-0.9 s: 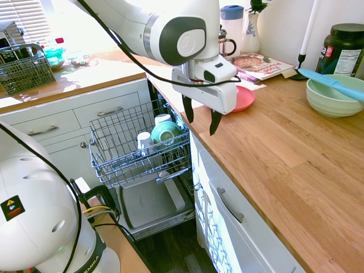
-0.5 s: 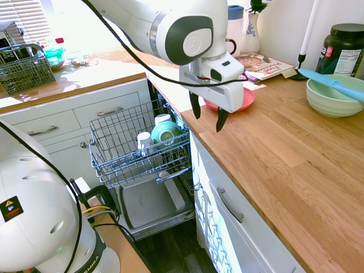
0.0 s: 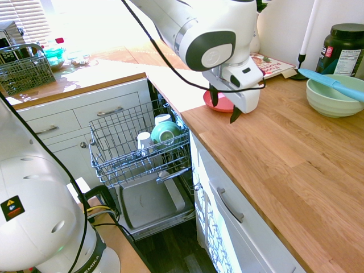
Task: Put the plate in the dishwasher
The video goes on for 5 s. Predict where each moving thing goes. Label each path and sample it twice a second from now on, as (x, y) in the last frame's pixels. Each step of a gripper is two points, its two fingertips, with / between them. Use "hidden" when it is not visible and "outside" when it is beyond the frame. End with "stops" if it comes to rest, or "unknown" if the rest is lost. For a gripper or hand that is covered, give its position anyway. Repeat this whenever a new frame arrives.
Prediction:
red plate: (229, 98) (229, 98) (229, 98) (228, 97) (208, 93) (199, 94) (224, 80) (161, 48) (121, 101) (128, 108) (121, 120)
robot gripper with black fingers: (214, 107)/(230, 123) (222, 97)/(236, 115) (221, 98)/(233, 114) (222, 101)/(230, 112) (211, 103)/(214, 108) (211, 103)/(212, 106) (245, 76)/(247, 78) (174, 34)/(177, 33) (125, 85)/(128, 84) (125, 89)/(127, 87) (117, 101)/(119, 100)

